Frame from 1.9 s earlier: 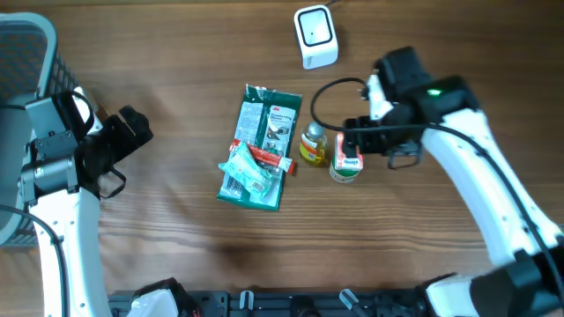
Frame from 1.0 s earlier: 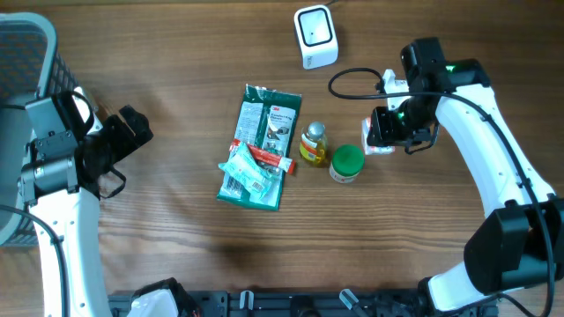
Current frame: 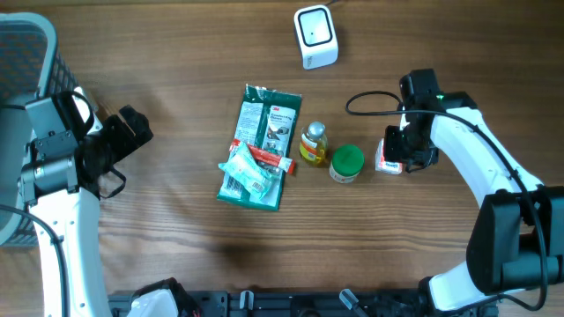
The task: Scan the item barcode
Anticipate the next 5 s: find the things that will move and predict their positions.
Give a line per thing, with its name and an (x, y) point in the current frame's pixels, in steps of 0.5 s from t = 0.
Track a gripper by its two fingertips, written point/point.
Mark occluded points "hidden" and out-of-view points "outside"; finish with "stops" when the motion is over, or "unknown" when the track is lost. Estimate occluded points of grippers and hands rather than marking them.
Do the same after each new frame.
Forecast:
small red and white packet: (389, 157) (389, 158) (396, 160) (398, 160) (398, 160) (398, 160) (398, 160) (398, 160) (398, 160) (398, 160) (401, 148)
robot's right gripper: (390, 157)/(406, 159) (384, 143)/(396, 145) (390, 152)/(396, 152) (387, 156)/(399, 157) stops

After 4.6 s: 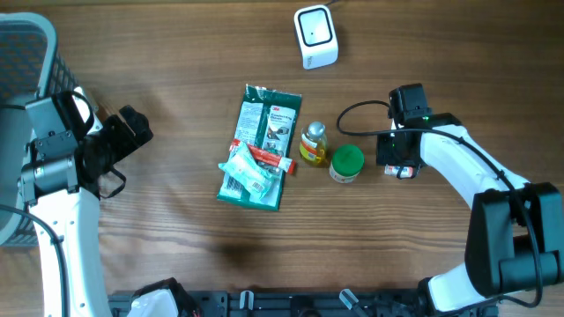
small red and white packet: (398, 160) (402, 145) (405, 130) (408, 117) (409, 110) (409, 104) (388, 91) (342, 60) (337, 50) (381, 93) (424, 135)
robot's right gripper: (383, 155)/(402, 156) (392, 155)/(395, 156) (399, 132)/(400, 132) (417, 104)/(417, 104) (434, 93)/(434, 93) (433, 96)/(433, 97) (398, 80)/(398, 80) (334, 29)/(334, 29) (327, 20)/(327, 20) (427, 6)/(427, 7) (454, 144)/(462, 150)

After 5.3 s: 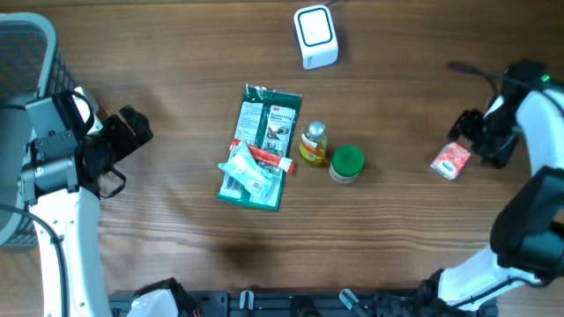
jar with green lid: (346, 164) (346, 164) (346, 164) (346, 164) (348, 164) (349, 164) (351, 164) (352, 164) (354, 164) (358, 161) (365, 156)
robot's right gripper: (450, 143)/(478, 161) (391, 124)/(422, 132) (357, 136)/(388, 137) (339, 151)/(369, 148) (337, 162)/(370, 158) (337, 163)/(372, 159) (338, 164)/(374, 161) (341, 163)/(378, 159) (341, 163)/(378, 159) (345, 163)/(371, 165) (358, 154)/(389, 150)

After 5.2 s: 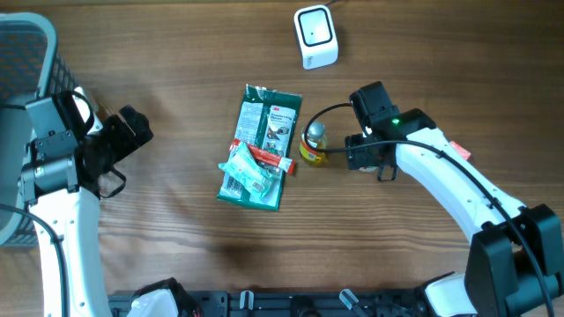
jar with green lid: (368, 153) (369, 153) (369, 153) (369, 153) (369, 153) (369, 153) (369, 153) (369, 129) (363, 37) hidden (345, 11)
robot's right gripper: (356, 155)/(388, 151) (360, 144)/(404, 146) (358, 160)/(400, 164) (356, 150)/(398, 154) (354, 152)/(396, 156) (355, 145)/(386, 151) (355, 153)/(387, 152) (361, 149)/(387, 153) (350, 30)/(382, 16) outside (308, 3)/outside

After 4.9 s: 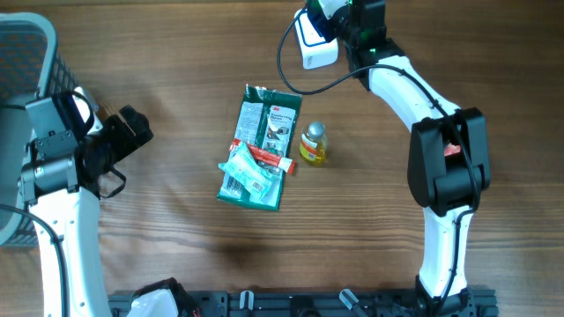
jar with green lid: (328, 9) (400, 29) (407, 78) (415, 128) stops
bottle of yellow liquid: (313, 144) (313, 144) (313, 144) (313, 144) (313, 144) (313, 144) (313, 144) (313, 144) hidden (320, 149) (330, 158)
robot's right gripper: (309, 4)/outside (397, 79)/(426, 74) (401, 118)/(443, 123) (367, 101)/(405, 111) (300, 138)/(339, 133) (304, 146)/(344, 141) (305, 142)/(346, 137) (293, 145)/(330, 121) (321, 148)/(340, 138) (306, 145)/(330, 121) (327, 150)/(344, 142)

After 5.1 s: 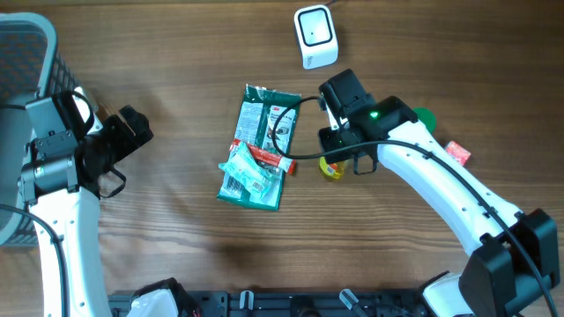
bottle of yellow liquid: (332, 159) (332, 158) (321, 140) (330, 135) (336, 117) (340, 91) hidden hidden hidden hidden (450, 115)
robot's right gripper: (327, 149)/(345, 143) (312, 156)/(353, 142) (317, 133)/(331, 130) (315, 133)/(322, 131) (338, 107)/(352, 104) (343, 82)/(358, 79) (344, 22)/(361, 16) outside (314, 6)/outside (464, 67)/(482, 69) (434, 98)/(475, 108)

